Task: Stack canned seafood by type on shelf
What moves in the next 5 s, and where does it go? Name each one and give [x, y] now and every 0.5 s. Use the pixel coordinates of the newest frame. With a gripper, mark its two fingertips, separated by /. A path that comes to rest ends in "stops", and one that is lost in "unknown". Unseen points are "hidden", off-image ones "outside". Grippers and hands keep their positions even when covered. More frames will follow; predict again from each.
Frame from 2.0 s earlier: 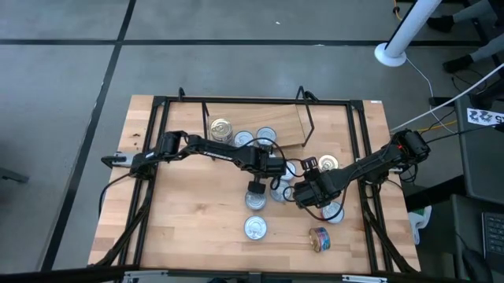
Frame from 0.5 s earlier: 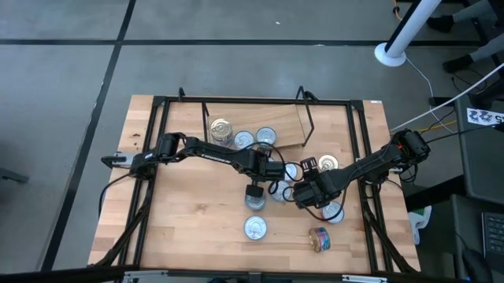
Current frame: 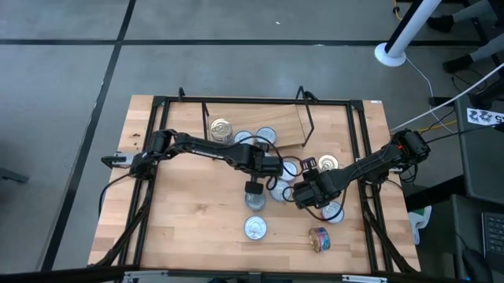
robot's left gripper: [263, 169]/[263, 169] [259, 159]/[259, 159] [249, 144]/[249, 144] [245, 143]/[245, 143] [245, 145]/[245, 145] [246, 142]/[246, 146] [248, 144]/[248, 149] [238, 142]/[238, 145] [236, 153]/[236, 155] [240, 165]/[240, 165] [241, 166]/[241, 166]
robot's right gripper: [309, 182]/[307, 177] [308, 182]/[307, 177] [308, 182]/[306, 177] [308, 182]/[307, 177] [308, 182]/[306, 177] [308, 182]/[306, 177] [308, 182]/[306, 177] [305, 185]/[303, 177] [298, 187]/[293, 176] stops

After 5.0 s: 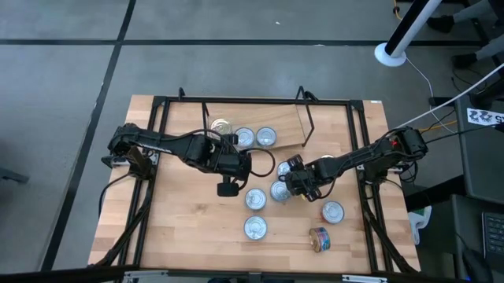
silver pull-tab can: [287, 171] [287, 171] [287, 171] [287, 170] [286, 166] [285, 161] [288, 148] hidden hidden hidden hidden
robot's right gripper: [299, 184]/[293, 174] [297, 181]/[294, 176] [296, 179]/[295, 178] [296, 179]/[295, 179] [292, 173]/[292, 173] [291, 168]/[291, 168] [293, 156]/[293, 156] [295, 143]/[295, 143] [294, 141]/[294, 141] [294, 142]/[294, 141] [293, 144]/[291, 135]

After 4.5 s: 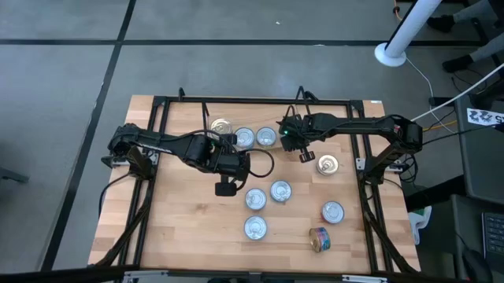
robot's left gripper: [239, 165]/[239, 166] [241, 166]/[241, 166] [241, 179]/[241, 179] [243, 194]/[243, 194] [245, 194]/[243, 199] [246, 202]/[241, 207] [249, 204]/[246, 208] [247, 204]/[244, 208] [251, 199]/[248, 203] stops

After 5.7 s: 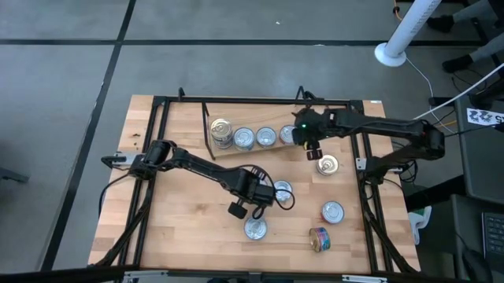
robot's left gripper: [252, 194]/[252, 194] [253, 192]/[253, 192] [253, 192]/[253, 192] [254, 192]/[254, 192] [254, 191]/[254, 191] [255, 189]/[255, 189] [255, 188]/[255, 188] [255, 188]/[255, 188] [257, 186]/[257, 186] [260, 182]/[260, 182] [260, 180]/[260, 180]
robot's right gripper: [301, 143]/[299, 133] [299, 167]/[296, 158] [300, 189]/[294, 180] [291, 191]/[287, 182] [288, 195]/[283, 180] [283, 188]/[278, 172] [296, 183]/[292, 168] [292, 188]/[292, 172] [277, 193]/[276, 178] [272, 192]/[272, 177] [270, 190]/[270, 175]

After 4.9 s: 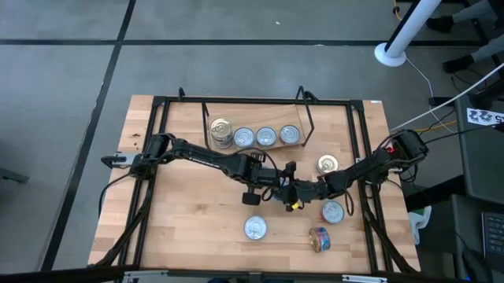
robot's left gripper: [260, 180]/[260, 180] [260, 180]/[260, 180] [260, 180]/[260, 180] [261, 179]/[261, 179] [260, 178]/[260, 181] [256, 172]/[253, 183] [248, 168]/[247, 177] [251, 169]/[250, 178] [257, 172]/[256, 181] [262, 176]/[260, 184] [265, 181]/[263, 189]
robot's right gripper: [271, 189]/[271, 175] [266, 187]/[266, 173] [266, 181]/[266, 172] [266, 182]/[265, 175] [266, 182]/[265, 175] [265, 183]/[265, 175] [263, 182]/[263, 175] [263, 182]/[263, 175] [266, 183]/[265, 175] [276, 189]/[275, 181] [276, 188]/[274, 180]

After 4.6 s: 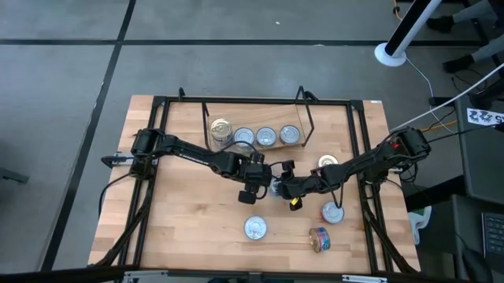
teal-labelled can: hidden hidden [262, 170] [262, 170] [261, 170] hidden hidden [264, 182] [259, 171] [251, 150] [248, 140]
robot's left gripper: [263, 177]/[261, 185] [264, 181]/[262, 189] [263, 179]/[262, 184] [262, 180]/[262, 181] [262, 180]/[262, 180] [263, 185]/[263, 185] [266, 185]/[266, 185] [268, 185]/[268, 186] [252, 171]/[252, 177] [238, 150]/[238, 155] [238, 150]/[238, 155]
robot's right gripper: [276, 189]/[275, 181] [276, 188]/[274, 180] [276, 188]/[274, 180] [276, 189]/[274, 181] [273, 193]/[271, 176] [270, 192]/[266, 176] [269, 189]/[267, 173] [269, 186]/[267, 179] [259, 180]/[258, 173] [253, 151]/[251, 145] [250, 144]/[249, 137]

